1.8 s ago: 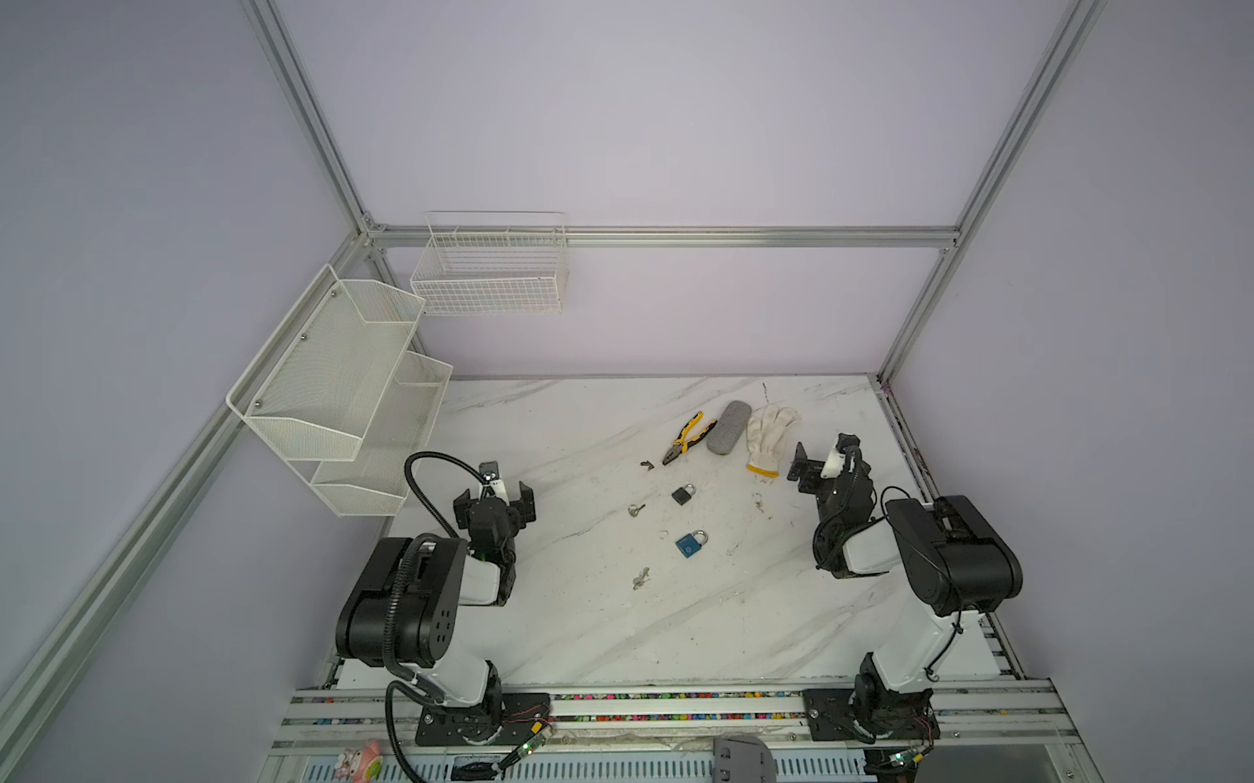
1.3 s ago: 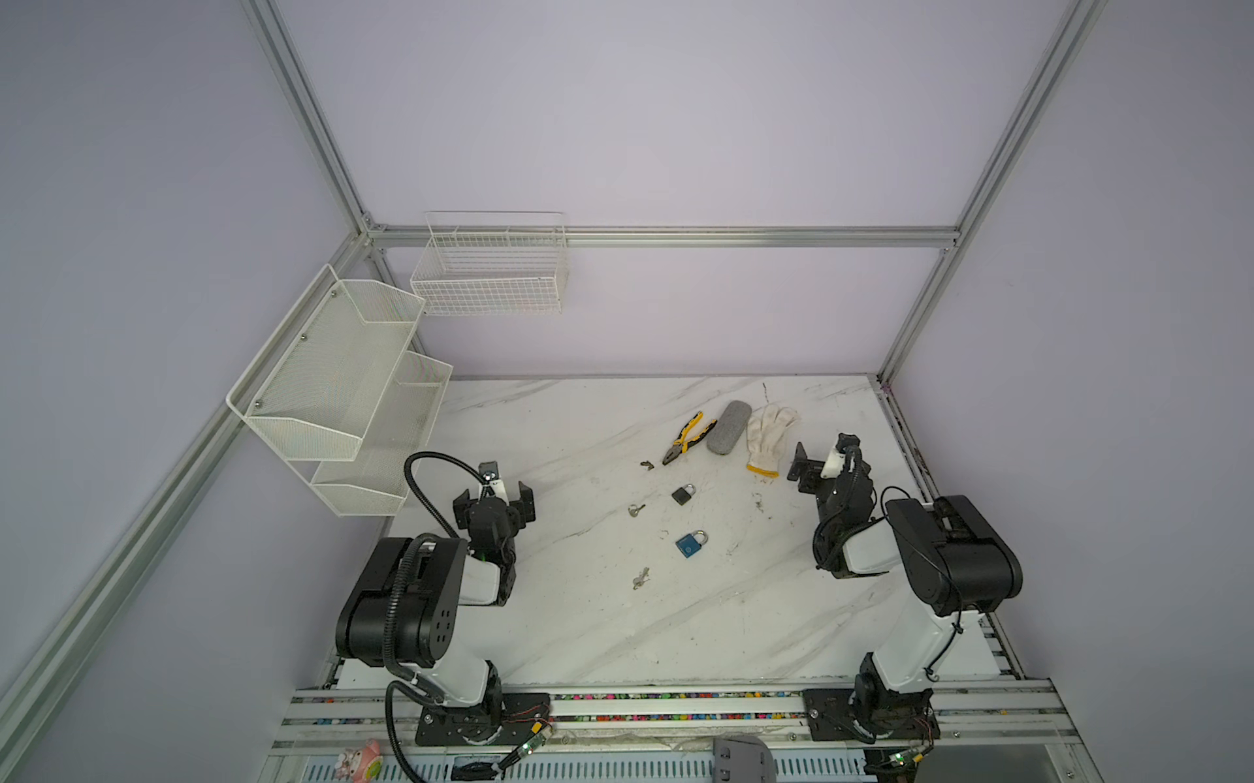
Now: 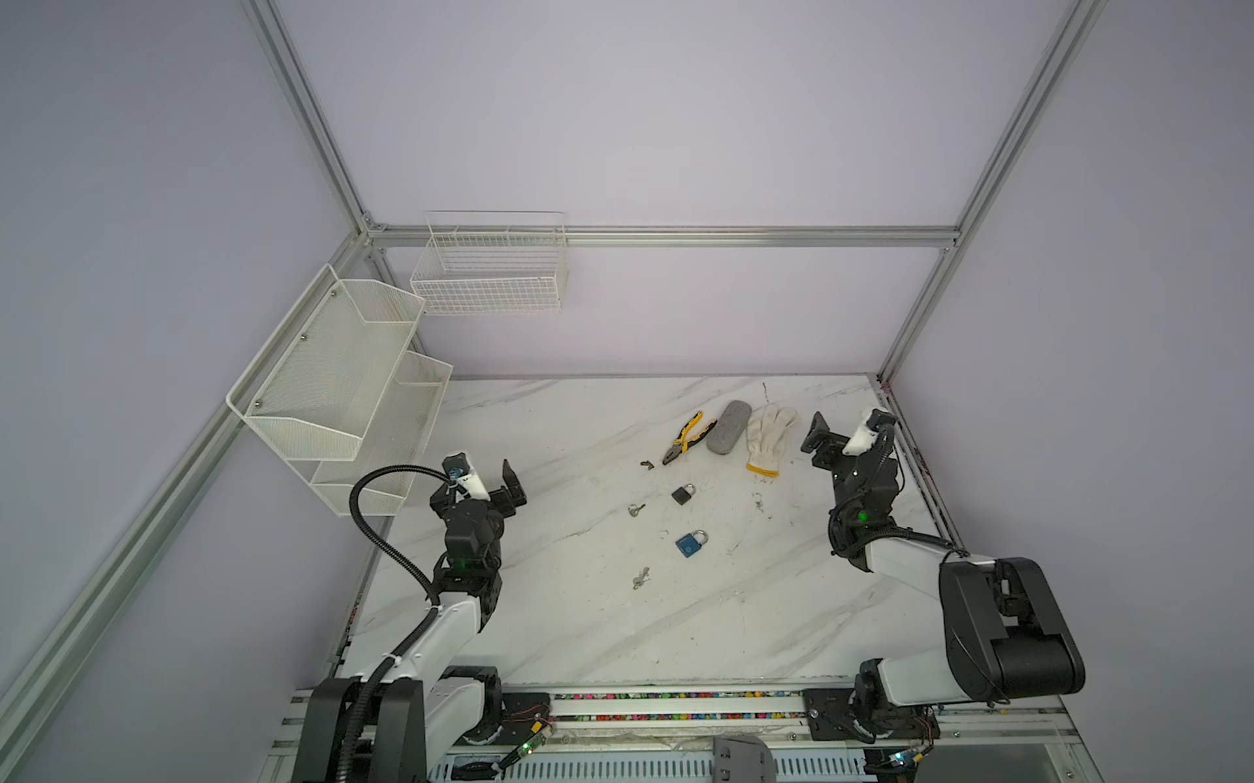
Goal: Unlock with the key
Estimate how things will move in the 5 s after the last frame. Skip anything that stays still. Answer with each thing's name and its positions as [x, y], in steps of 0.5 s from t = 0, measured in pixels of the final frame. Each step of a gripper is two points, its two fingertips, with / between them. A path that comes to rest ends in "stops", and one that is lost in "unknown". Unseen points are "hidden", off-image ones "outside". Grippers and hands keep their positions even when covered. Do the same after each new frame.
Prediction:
robot's left gripper: [454, 478]/[506, 463] [464, 515]/[505, 486] [513, 522]/[551, 501] [556, 547]/[596, 535] [557, 566]/[598, 551] [552, 572]/[594, 555] stops
robot's right gripper: [818, 415]/[864, 428] [805, 426]/[840, 446] [761, 446]/[796, 461] [677, 517]/[718, 515] [642, 576]/[676, 569] [635, 587]/[660, 583] [627, 580]/[646, 579] stops

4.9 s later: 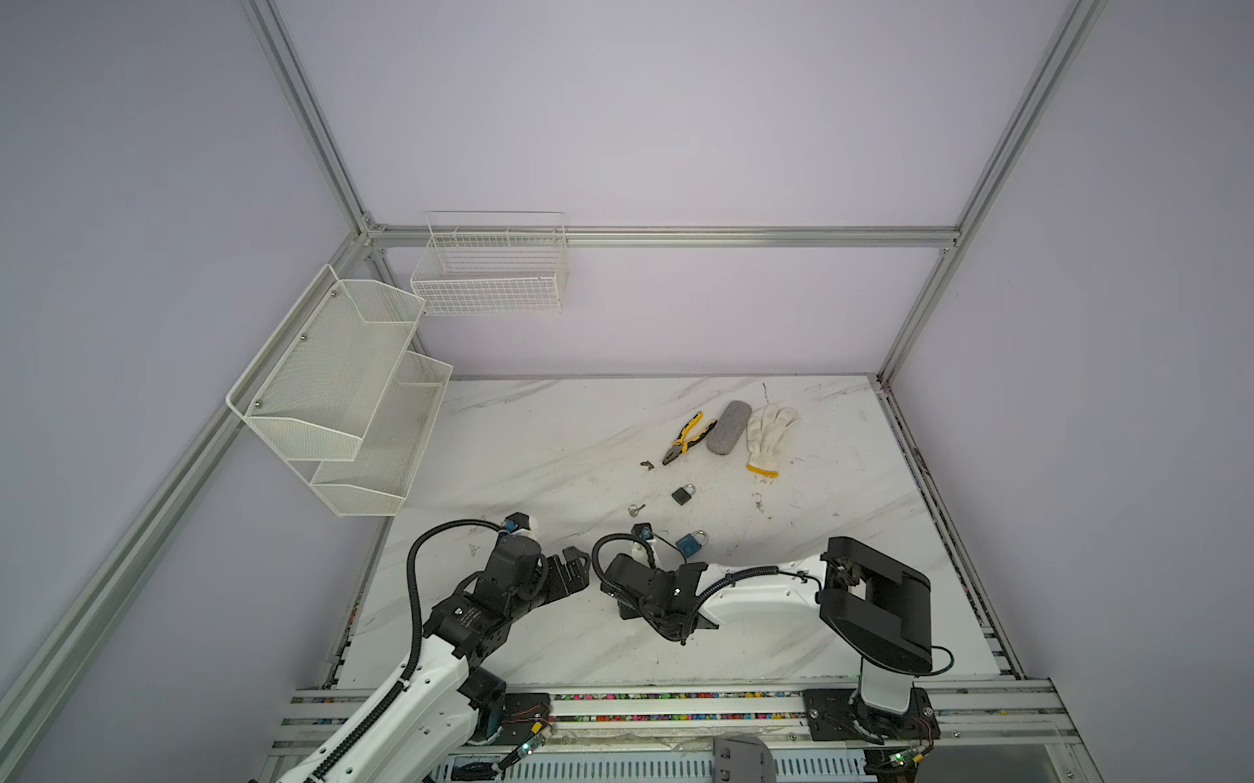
robot's left gripper: [545, 575]/[588, 558] [543, 573]/[587, 558] [545, 573]/[589, 559] [546, 575]/[591, 561] [547, 573]/[591, 558] [547, 573]/[591, 557] [555, 564]/[596, 548] [587, 519]/[621, 509] [627, 502]/[642, 502] [637, 498]/[642, 498] [640, 497]/[641, 497]
robot's right gripper: [625, 587]/[642, 585] [629, 586]/[656, 584] [631, 589]/[654, 588] [641, 594]/[660, 591] [636, 596]/[649, 593] [639, 591]/[643, 590] [648, 573]/[650, 573] [645, 542]/[647, 541] [644, 527]/[645, 526] stops

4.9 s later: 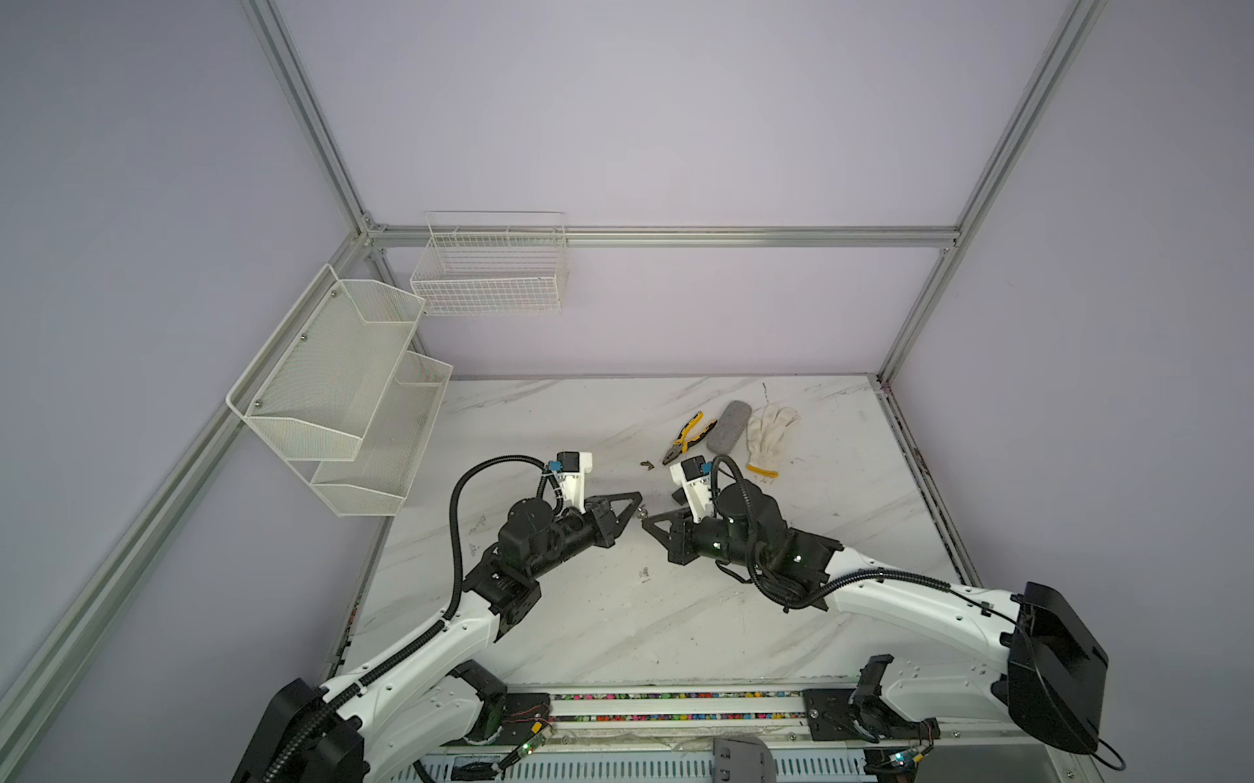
silver key with ring: [643, 515] [646, 508] [663, 490] [670, 480] [672, 478] [672, 478] [689, 476] [720, 474] [748, 473] [756, 479] [756, 480]
robot's left gripper: [640, 497]/[640, 497] [641, 493]/[642, 493] [662, 477]/[663, 477] [673, 468]/[674, 468] [675, 464]/[676, 465] [676, 464]/[676, 465] [667, 451]/[687, 467] [646, 449]/[681, 456] [651, 530]/[697, 543] [682, 535]/[718, 555] [684, 538]/[717, 555]
robot's right gripper: [644, 523]/[645, 522] [647, 514]/[664, 506] [674, 496]/[684, 488] [671, 491]/[675, 487] [671, 487]/[672, 484] [670, 486]/[671, 485] [682, 473]/[682, 472] [719, 463]/[721, 464] [748, 479]/[750, 480] [757, 484]/[759, 485] [758, 484]/[759, 484]

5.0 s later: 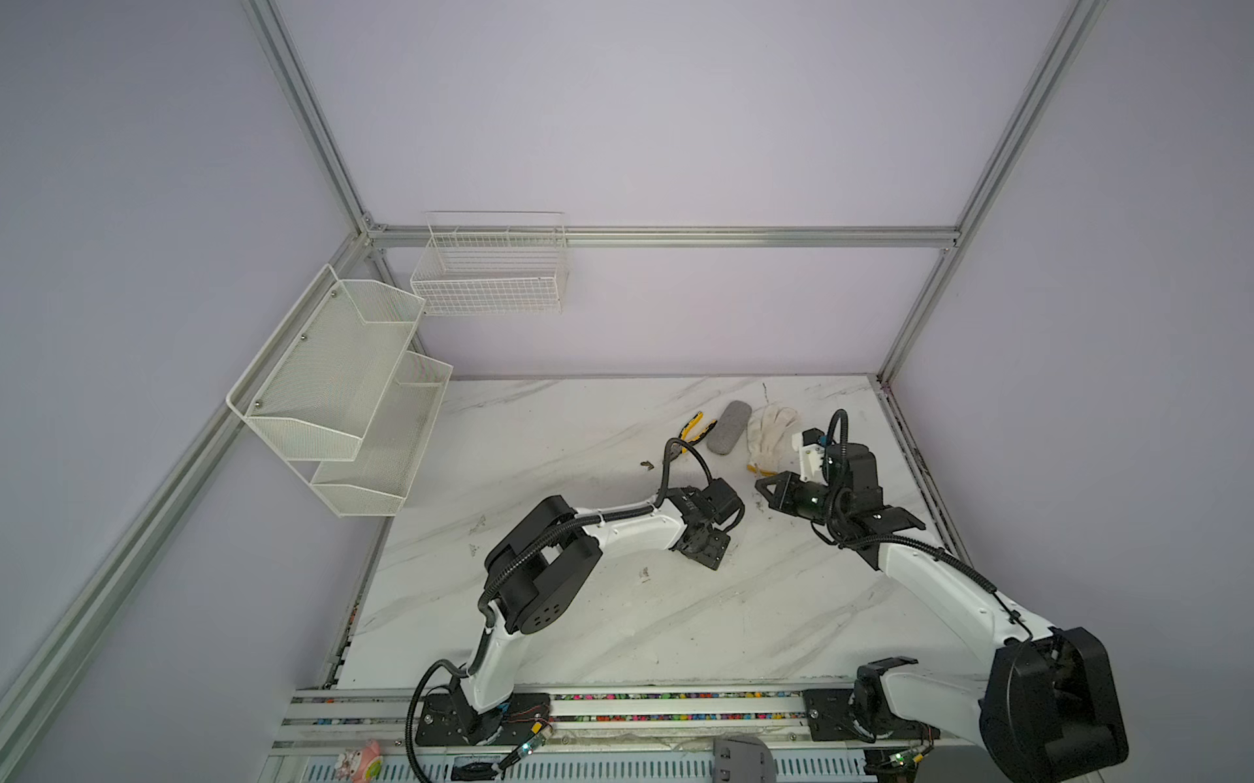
silver key with ring: [756, 480] [756, 480] [754, 482] [752, 482] [750, 482] [750, 482] [728, 494] [687, 515] [655, 531] [645, 536] [643, 536]
robot's left gripper: [684, 539]/[716, 554] [684, 544]/[712, 552] [685, 549]/[710, 556] [686, 547]/[708, 553] [689, 544]/[706, 548] [685, 546]/[702, 549] [652, 524]/[670, 521] [636, 503]/[653, 495] [630, 511]/[646, 504] stops
robot's right gripper: [758, 484]/[759, 485] [756, 485]/[758, 485] [756, 487]/[757, 487] [754, 489]/[756, 489] [753, 489]/[755, 490] [753, 493]/[755, 494] [740, 499]/[742, 500] [676, 541]/[678, 542] [649, 545]/[650, 546] stops

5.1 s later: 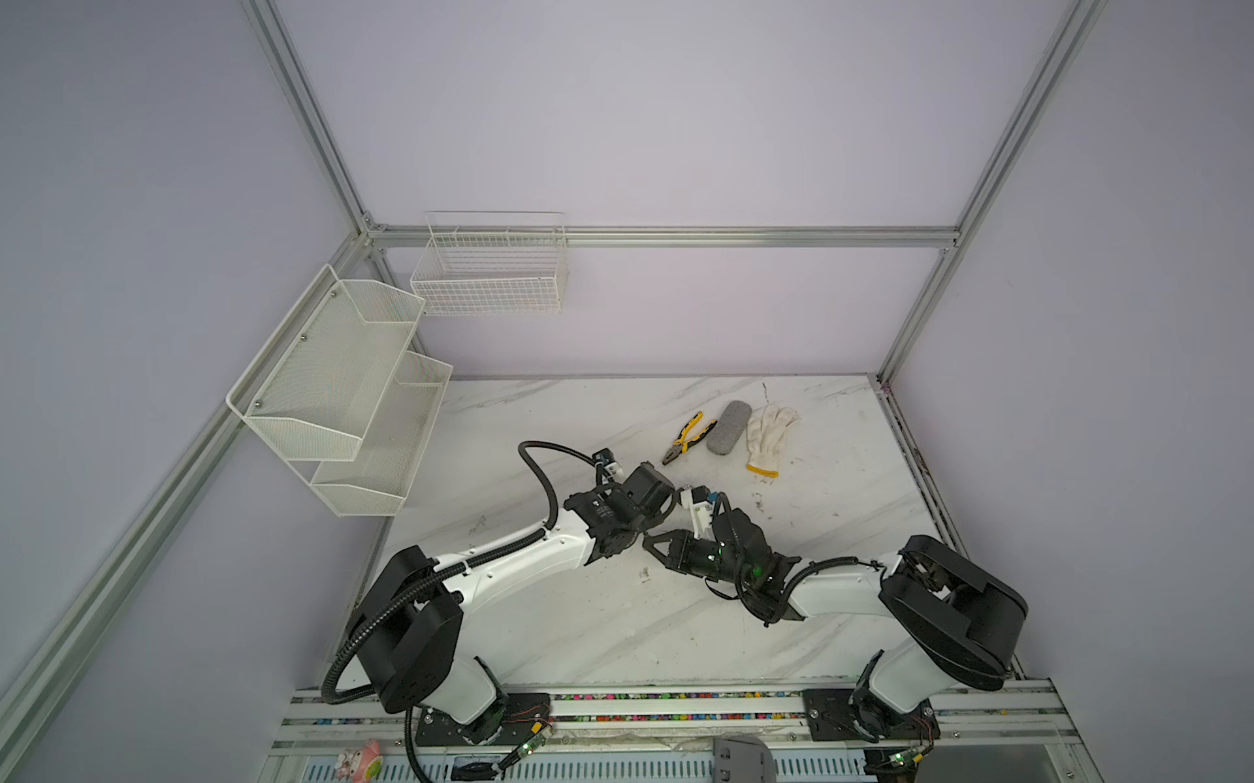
robot's right gripper: [644, 544]/[645, 545] [642, 540]/[643, 541] [644, 537]/[645, 537] [643, 535]/[645, 536] [640, 533]/[641, 534] [642, 532]/[644, 533] [646, 531]/[651, 533] [648, 524]/[651, 526] [645, 527]/[647, 528] [647, 525]/[648, 525] [651, 517]/[652, 517]

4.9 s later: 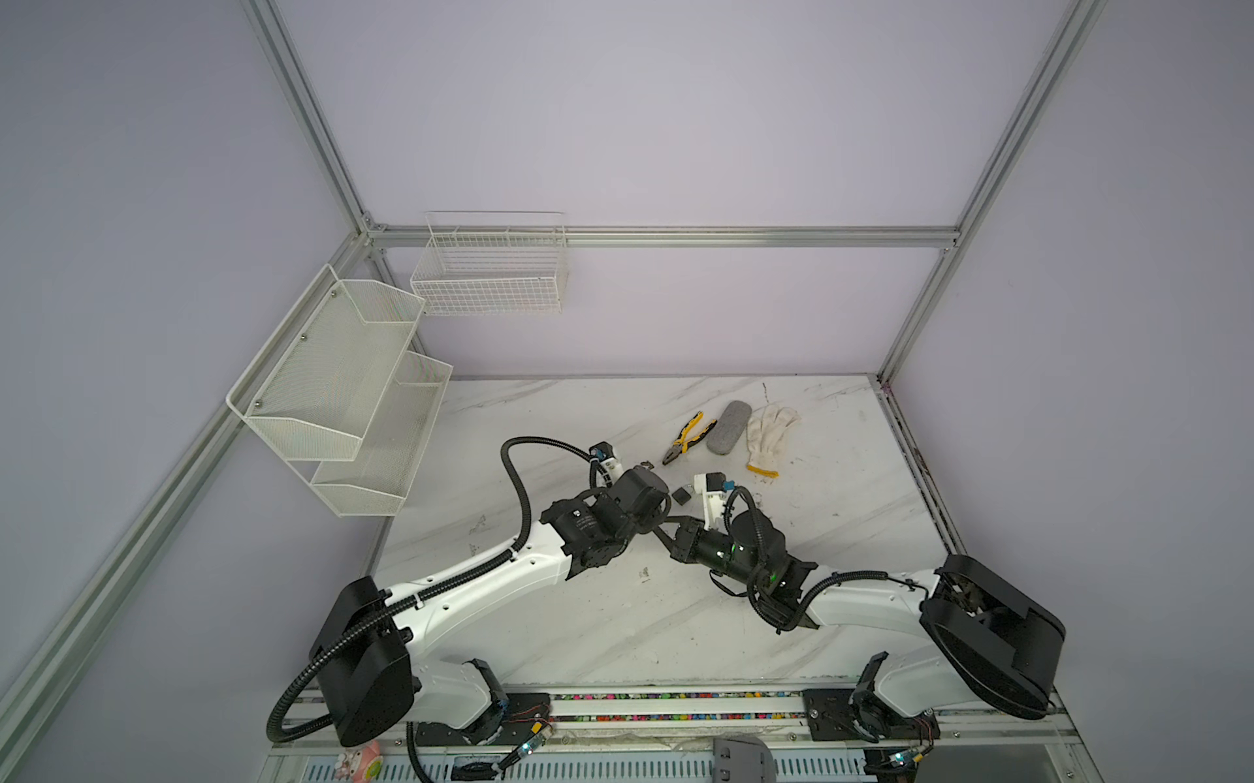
robot's left gripper: [636, 508]/[653, 501] [638, 498]/[655, 491] [645, 493]/[661, 486] [644, 490]/[660, 481] [644, 490]/[660, 481] [644, 490]/[660, 482] [645, 486]/[660, 477] [648, 473]/[661, 463] [653, 466]/[665, 457] [656, 460]/[667, 450] [644, 469]/[657, 460]
robot's right gripper: [651, 519]/[651, 519] [654, 512]/[655, 512] [652, 513]/[659, 515] [656, 508]/[666, 512] [656, 506]/[662, 509] [655, 504]/[658, 505] [653, 501]/[654, 502] [654, 487]/[655, 488] [657, 480]/[657, 481] [658, 474]/[658, 475] [651, 484]/[652, 485]

